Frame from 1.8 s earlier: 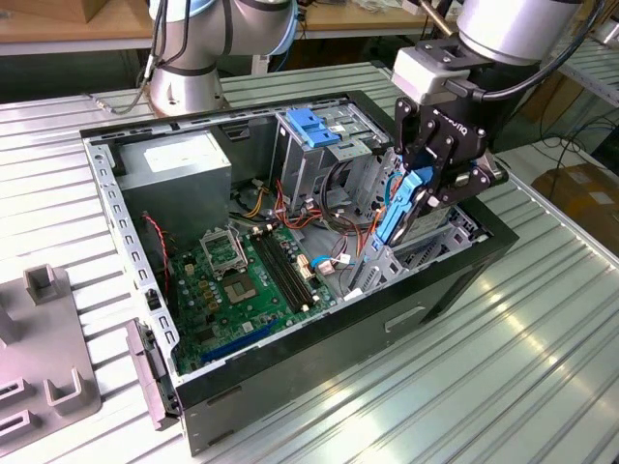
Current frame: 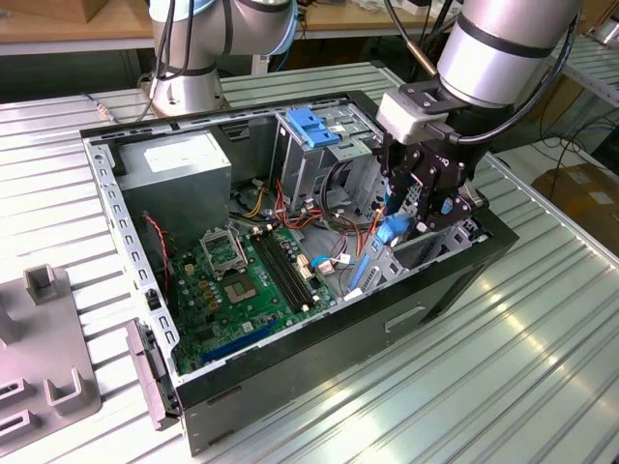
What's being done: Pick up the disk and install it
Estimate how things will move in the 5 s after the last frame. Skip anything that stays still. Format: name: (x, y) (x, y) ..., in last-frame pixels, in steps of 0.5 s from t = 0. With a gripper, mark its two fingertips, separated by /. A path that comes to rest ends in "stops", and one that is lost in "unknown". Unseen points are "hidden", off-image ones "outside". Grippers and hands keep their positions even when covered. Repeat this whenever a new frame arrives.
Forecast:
gripper: (397, 213)/(411, 229) (394, 209)/(415, 233) (401, 217)/(408, 225) (401, 217)/(408, 225) (401, 217)/(408, 225) (404, 216)/(411, 224) (416, 211)/(423, 219) (422, 208)/(429, 216) (431, 204)/(438, 212) (440, 200)/(447, 208) (444, 195)/(452, 202)

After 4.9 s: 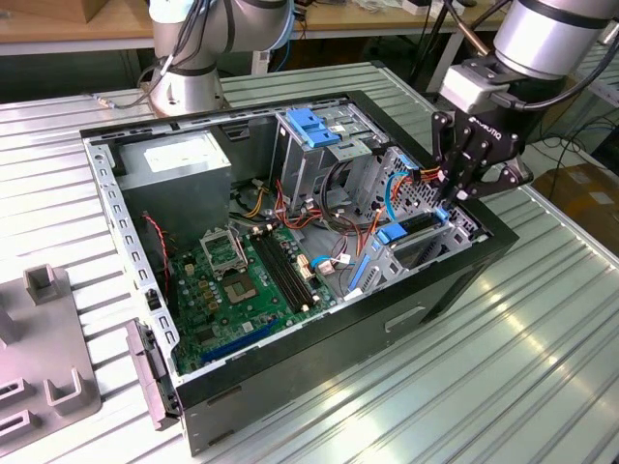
gripper: (444, 195)/(452, 203) (444, 195)/(453, 202) (443, 191)/(452, 198) (438, 182)/(447, 188) (437, 178)/(446, 184) (440, 177)/(449, 183) (442, 176)/(452, 181) (443, 175)/(453, 180) (442, 174)/(456, 180) (441, 173)/(457, 179) (444, 171)/(460, 176)

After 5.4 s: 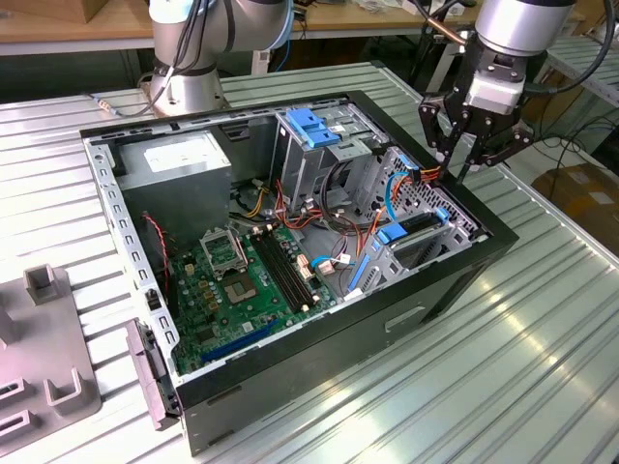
gripper: (444, 169)/(460, 175) (449, 169)/(465, 173) (448, 167)/(465, 170) (446, 165)/(462, 167) (444, 162)/(460, 163) (441, 161)/(457, 162) (438, 162)/(453, 161) stops

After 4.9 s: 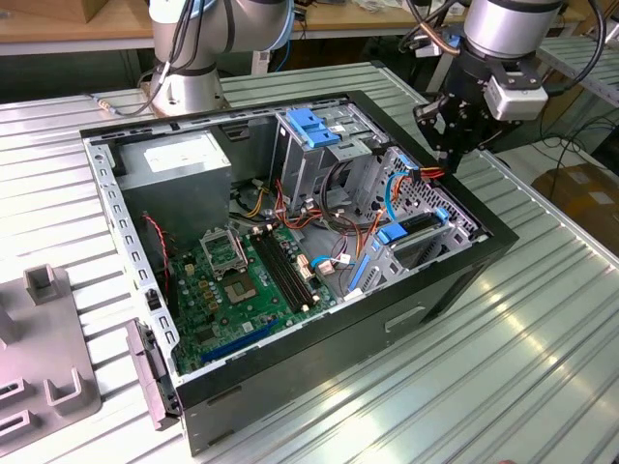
multicoloured power cable with black connector: (420, 176) (418, 177) (415, 178) (409, 179) (410, 180) (411, 183) (411, 185) stops
gripper: (444, 163)/(448, 163) (444, 164)/(449, 164) (436, 167)/(441, 167) (430, 170)/(435, 170) (431, 173)/(436, 173) (436, 175)/(441, 175) (437, 178)/(442, 179) (438, 180)/(443, 182) (439, 185)/(444, 187) (439, 188)/(444, 190) (442, 191)/(447, 193)

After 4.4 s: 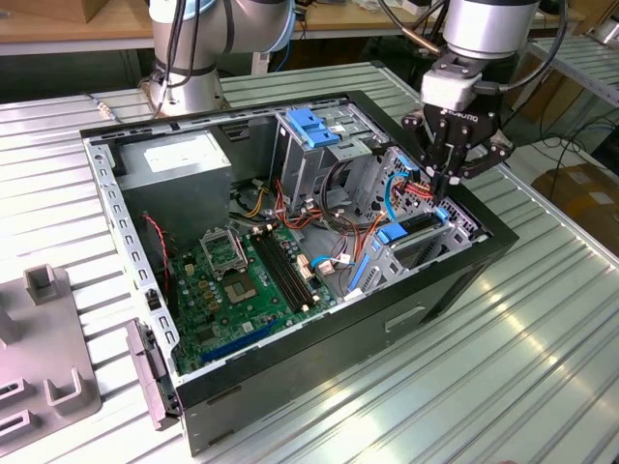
gripper: (439, 187)/(444, 189) (440, 191)/(445, 193) (443, 193)/(447, 196) (439, 194)/(444, 197) (435, 192)/(439, 195) (433, 194)/(437, 197) (430, 196)/(434, 199) (434, 198)/(438, 201) (431, 200)/(435, 203) (428, 204)/(432, 207) (428, 205)/(431, 208)

